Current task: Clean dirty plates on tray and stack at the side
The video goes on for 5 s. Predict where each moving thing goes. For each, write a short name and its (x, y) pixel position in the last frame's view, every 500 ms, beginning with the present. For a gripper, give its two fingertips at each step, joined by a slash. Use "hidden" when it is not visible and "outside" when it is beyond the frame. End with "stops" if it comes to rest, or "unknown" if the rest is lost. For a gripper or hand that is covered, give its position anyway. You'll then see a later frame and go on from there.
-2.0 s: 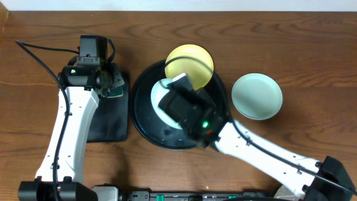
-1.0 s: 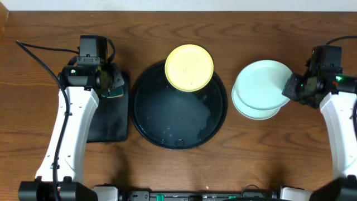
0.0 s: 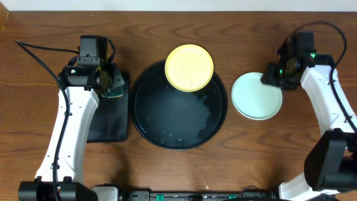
yellow plate: (189, 68) (189, 68) (188, 67) (188, 71) (185, 84) (180, 96) (178, 99) stops
green and yellow sponge: (113, 84) (114, 84) (114, 84) (114, 84) (114, 84) (122, 87) (142, 92) (164, 99) (173, 100) stops
robot's left gripper: (108, 79)/(110, 78) (109, 79)/(110, 78) (109, 79)/(110, 78) (109, 79)/(110, 78) (109, 79)/(110, 78) (115, 80)/(117, 79) (151, 85)/(153, 85) (171, 103)/(172, 103) (173, 93)/(174, 93) (174, 101)/(175, 101) (178, 99)/(179, 99)
robot's right gripper: (261, 77)/(272, 80) (216, 42)/(231, 42) (206, 59)/(211, 59) (210, 66)/(210, 66) (211, 75)/(211, 75) (202, 97)/(202, 97) stops

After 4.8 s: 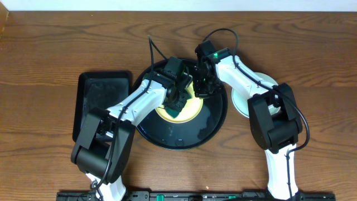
green and yellow sponge: (178, 104) (172, 98) (173, 100) (174, 104) (176, 109) (176, 110) (176, 109) (174, 105) (172, 100) (181, 105) (182, 99)
robot's left gripper: (179, 102)/(180, 103) (168, 92)/(169, 92) (174, 108)/(175, 108) (178, 112)/(179, 113) (177, 111)/(178, 112) (178, 110)/(179, 110) (177, 108)/(178, 108) (169, 102)/(170, 101) (169, 93)/(170, 92) (184, 106)/(185, 106) (176, 100)/(177, 100)

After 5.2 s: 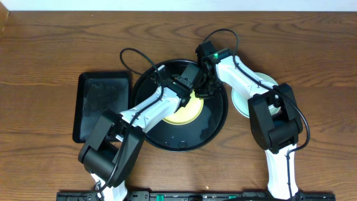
yellow plate: (178, 101) (178, 101) (178, 101) (185, 82) (192, 74) (199, 64) (197, 71) (193, 87) (206, 94) (230, 94) (254, 95)
green and yellow sponge: (181, 94) (180, 93) (131, 86) (114, 87) (114, 87) (114, 87) (115, 87) (119, 88) (117, 91) (111, 94) (106, 98)
robot's left gripper: (172, 90)/(173, 89) (178, 88)/(179, 88) (132, 73)/(133, 73) (108, 81)/(110, 80) (108, 81)/(110, 80) (108, 81)/(110, 80) (108, 81)/(110, 80) (114, 82)/(115, 81) (117, 84)/(119, 83) (106, 90)/(107, 90) (101, 94)/(102, 93)
robot's right gripper: (201, 98)/(201, 98) (201, 98)/(201, 98) (201, 98)/(201, 98) (208, 74)/(208, 74) (208, 64)/(208, 64) (212, 57)/(212, 57) (209, 63)/(209, 63) (210, 87)/(210, 87) (259, 81)/(259, 81) (285, 95)/(285, 95) (267, 81)/(282, 85)

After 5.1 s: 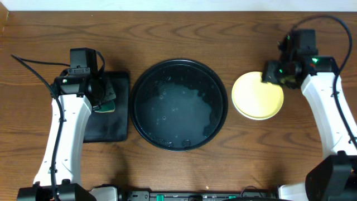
green and yellow sponge: (105, 99) (111, 104) stops
robot's left gripper: (101, 94)/(102, 94) (109, 99)/(111, 98) (96, 87)/(114, 83) (61, 57)/(89, 50) (57, 58)/(86, 51) stops
robot's right gripper: (262, 74)/(278, 77) (228, 70)/(246, 69) (227, 62)/(250, 60) outside outside outside (329, 119)/outside (288, 98)/(332, 94) (267, 102)/(302, 99) (260, 112)/(292, 107) (254, 117)/(285, 112)

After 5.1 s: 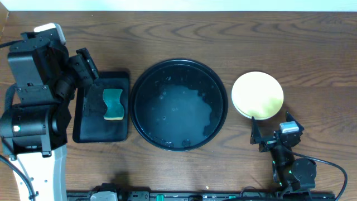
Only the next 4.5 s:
robot's left gripper: (57, 58)/(87, 51) (57, 58)/(87, 51) (57, 59)/(87, 52) (69, 89)/(97, 86) (79, 110)/(106, 107) (86, 113)/(111, 110) (90, 115)/(115, 114) stops

